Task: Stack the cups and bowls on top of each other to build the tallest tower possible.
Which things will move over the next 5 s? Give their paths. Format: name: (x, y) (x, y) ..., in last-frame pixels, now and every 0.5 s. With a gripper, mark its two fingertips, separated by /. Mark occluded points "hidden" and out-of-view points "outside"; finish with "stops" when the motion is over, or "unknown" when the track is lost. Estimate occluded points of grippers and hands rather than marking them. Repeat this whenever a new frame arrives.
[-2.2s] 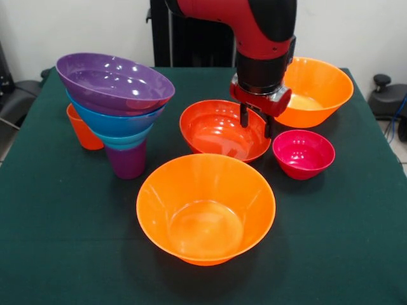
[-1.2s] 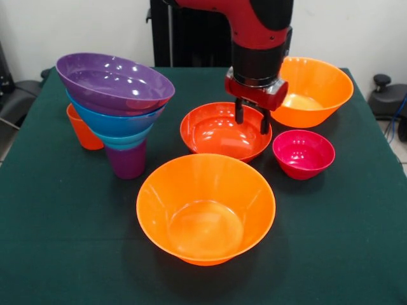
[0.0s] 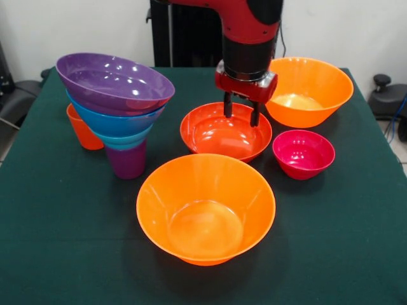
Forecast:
shallow red-orange bowl: (226, 133) (226, 133) (226, 133) (226, 133) (227, 133) (237, 135) (246, 138) (259, 143) (279, 152) (284, 159) (279, 163)
small pink bowl: (303, 154) (303, 154) (303, 154) (303, 154) (303, 154) (311, 157) (320, 161) (335, 168) (358, 182) (368, 188) (369, 188)
gripper: (251, 126)/(232, 119) (259, 126)/(239, 120) (259, 131)/(238, 124) (261, 134)/(241, 128) (263, 139)/(243, 133) (270, 148)/(249, 142) (277, 152)/(256, 146) (283, 159)/(262, 154) (287, 185)/(265, 179) (295, 197)/(272, 190) (300, 184)/(278, 176)

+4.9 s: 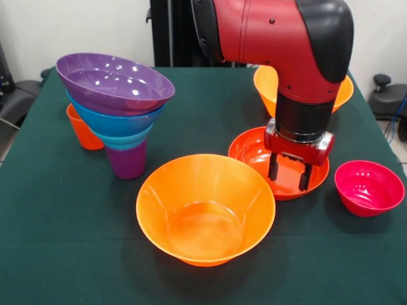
shallow red-orange bowl: (279, 163) (279, 163) (279, 163) (279, 163) (279, 163) (279, 163) (279, 163) (286, 161) (293, 164) (297, 167) (300, 170)
small pink bowl: (369, 188) (369, 188) (369, 188) (369, 188) (369, 188) (369, 188) (369, 188) (369, 188) (375, 191) (381, 194) (385, 196)
gripper: (299, 190)/(277, 182) (296, 165)/(274, 156) (298, 166)/(274, 156) (304, 194)/(278, 181) (297, 208)/(276, 191) (295, 195)/(281, 175) (294, 192)/(281, 173) (288, 197)/(275, 177) (279, 196)/(266, 177) (273, 192)/(261, 173) (267, 192)/(255, 173)

